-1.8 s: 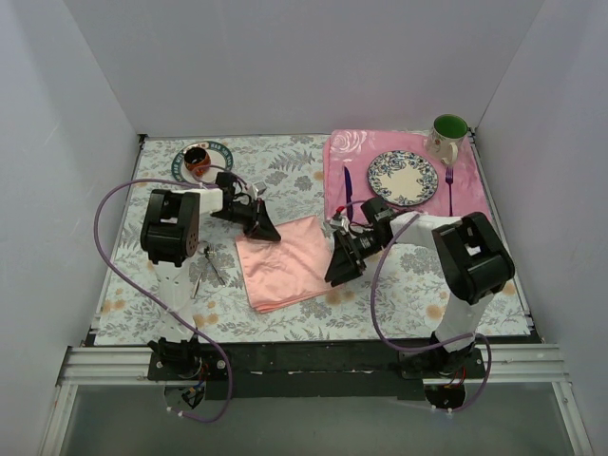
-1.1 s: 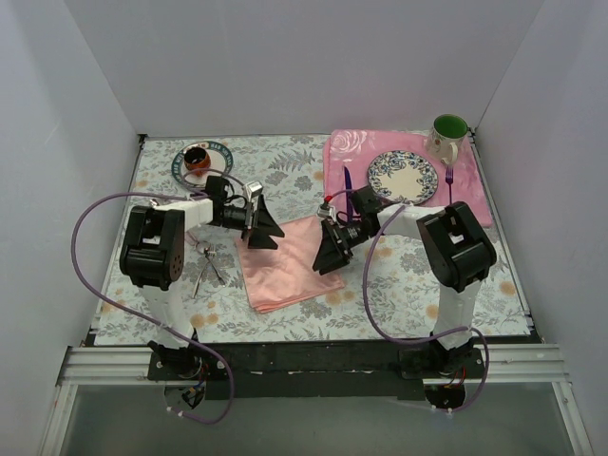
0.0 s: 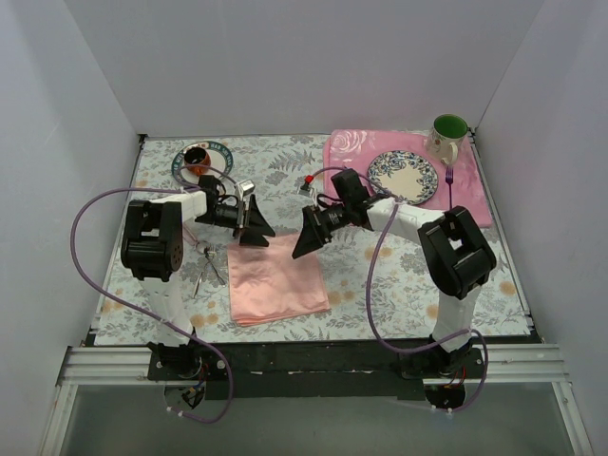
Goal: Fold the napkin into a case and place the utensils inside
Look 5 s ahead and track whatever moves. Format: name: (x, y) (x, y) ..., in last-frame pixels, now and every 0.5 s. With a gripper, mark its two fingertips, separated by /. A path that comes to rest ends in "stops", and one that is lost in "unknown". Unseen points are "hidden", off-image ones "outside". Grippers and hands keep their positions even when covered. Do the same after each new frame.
robot's left gripper: (269, 244)/(276, 234) (264, 248)/(272, 238) (264, 246)/(271, 236) (263, 248)/(271, 238) (263, 249)/(270, 238) (264, 248)/(271, 238) (287, 243)/(294, 234) (270, 244)/(277, 233) (246, 238)/(251, 227) (269, 244)/(273, 235) (268, 245)/(272, 237)
robot's right gripper: (291, 257)/(296, 254) (299, 275)/(308, 276) (296, 266)/(304, 268) (278, 242)/(290, 249) (291, 243)/(301, 251) (301, 241)/(311, 250) (302, 240)/(311, 250) (302, 240)/(311, 250) (301, 240)/(311, 250) (292, 235)/(301, 244) (291, 239)/(301, 250)

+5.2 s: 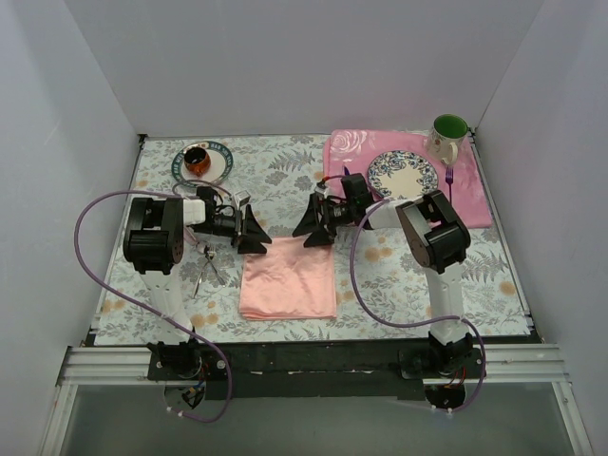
robot's left gripper: (267, 251)/(272, 241) (269, 242)/(274, 237) (265, 240)/(273, 244) (255, 274)/(263, 280) (256, 264)/(262, 282) (253, 297)/(251, 316) (264, 313)/(261, 328) (266, 313)/(265, 320) (271, 303)/(270, 305) (291, 270)/(292, 273) (298, 236)/(299, 238)
robot's right gripper: (293, 235)/(304, 244) (281, 227)/(290, 229) (314, 260)/(316, 260) (319, 260)/(319, 260) (312, 245)/(312, 245) (311, 255)/(312, 255) (311, 254)/(311, 254) (311, 253)/(312, 253) (310, 252)/(311, 252) (321, 242)/(326, 242) (329, 238)/(335, 238)

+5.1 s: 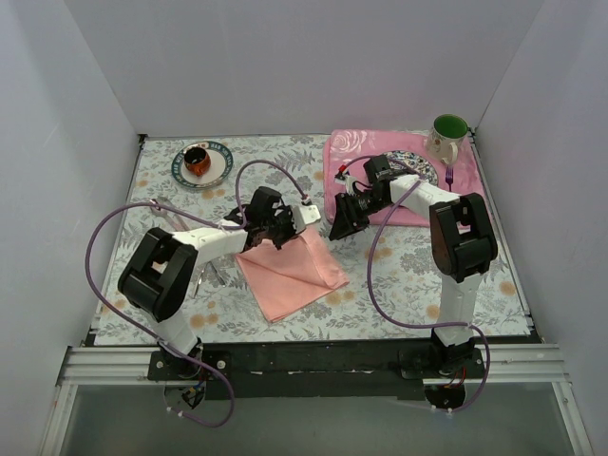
robot's left gripper: (298, 235)/(299, 237) (295, 230)/(296, 231) (295, 224)/(297, 226) (295, 225)/(296, 227) (295, 221)/(296, 223) (295, 222)/(297, 224) (296, 221)/(297, 222) (298, 222)/(299, 223) (298, 223)/(299, 224) (280, 205)/(289, 211) (284, 257)/(290, 252)
robot's right gripper: (329, 238)/(335, 238) (329, 238)/(335, 238) (329, 238)/(334, 238) (327, 241)/(330, 242) (322, 244)/(325, 245) (322, 250)/(325, 251) (317, 257)/(319, 258) (313, 262)/(316, 263) (314, 264)/(317, 265) stops

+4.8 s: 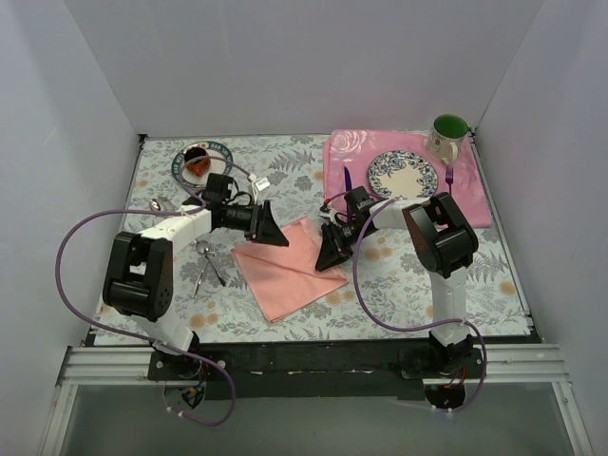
robot's left gripper: (283, 243)/(289, 242) (282, 259)/(290, 251) (270, 261)/(277, 252) (267, 259)/(272, 251) (262, 221)/(267, 221) (276, 232)/(280, 232) (288, 220)/(293, 221) (296, 221)/(301, 223) (300, 226)/(301, 226) stops
robot's right gripper: (316, 268)/(318, 269) (316, 268)/(318, 269) (316, 268)/(319, 269) (316, 268)/(319, 269) (316, 269)/(319, 270) (316, 269)/(319, 270) (316, 269)/(319, 270) (316, 269)/(319, 270) (316, 269)/(319, 270) (316, 268)/(319, 270) (303, 267)/(306, 268)

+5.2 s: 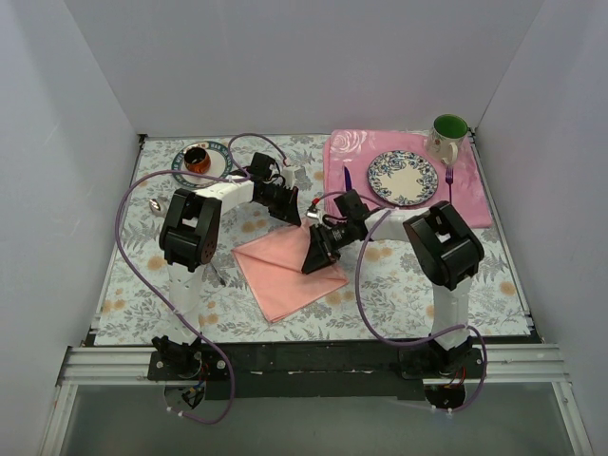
robot's left gripper: (301, 224)/(302, 225) (300, 224)/(302, 225) (289, 214)/(300, 215) (291, 263)/(296, 257) (299, 267)/(308, 258) (297, 269)/(308, 256) (287, 266)/(296, 252) (274, 262)/(280, 248) (284, 259)/(289, 251) stops
robot's right gripper: (302, 271)/(305, 272) (309, 283)/(312, 284) (310, 282)/(312, 284) (310, 282)/(312, 284) (310, 282)/(312, 284) (310, 282)/(312, 284) (310, 282)/(312, 284) (310, 282)/(313, 284) (310, 282)/(313, 284) (304, 272)/(308, 276) (286, 256)/(293, 266)

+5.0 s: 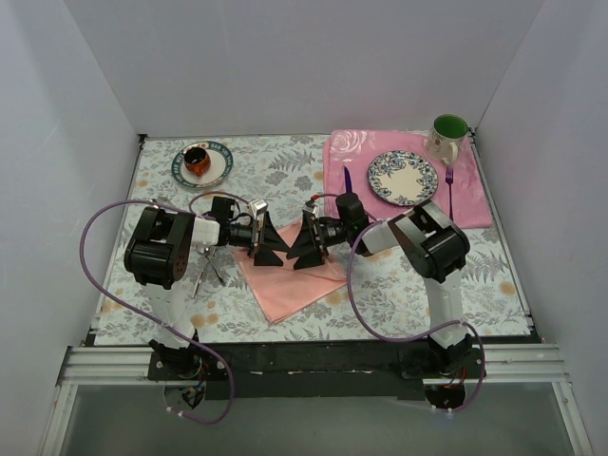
robot's left gripper: (284, 264)/(291, 250) (283, 264)/(291, 250) (282, 263)/(290, 250) (282, 263)/(290, 250) (282, 263)/(290, 249) (282, 263)/(290, 249) (281, 261)/(289, 245) (280, 260)/(288, 244) (287, 257)/(295, 245) (294, 265)/(306, 252) (275, 256)/(284, 242)
robot's right gripper: (286, 256)/(293, 266) (283, 260)/(289, 270) (291, 267)/(301, 272) (305, 274)/(315, 278) (320, 279)/(330, 284) (310, 272)/(319, 273) (301, 275)/(314, 277) (311, 274)/(323, 278) (317, 276)/(328, 280) stops

